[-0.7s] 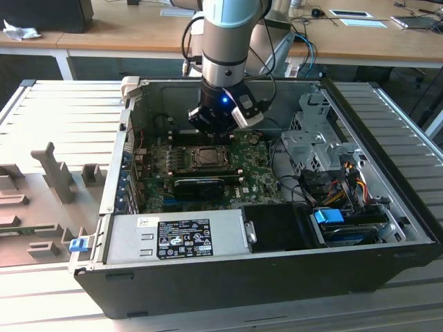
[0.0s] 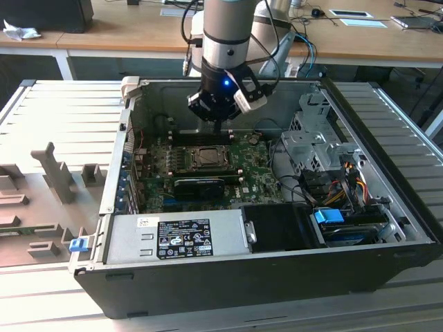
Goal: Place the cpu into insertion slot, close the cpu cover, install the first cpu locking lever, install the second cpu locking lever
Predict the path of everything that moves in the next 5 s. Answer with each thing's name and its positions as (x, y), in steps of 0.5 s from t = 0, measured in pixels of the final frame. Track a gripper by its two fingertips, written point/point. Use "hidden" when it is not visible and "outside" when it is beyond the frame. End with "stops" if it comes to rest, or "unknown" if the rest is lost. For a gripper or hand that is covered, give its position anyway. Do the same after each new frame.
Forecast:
gripper: (216, 133)/(216, 133) (217, 135)/(217, 135) (218, 138)/(217, 138) (218, 143)/(218, 143) (218, 147)/(218, 147) (218, 154)/(218, 154) (212, 158)/(212, 158) (202, 161)/(201, 161) (197, 166)/(197, 166) (192, 170)/(192, 170) (191, 170)/(191, 170)

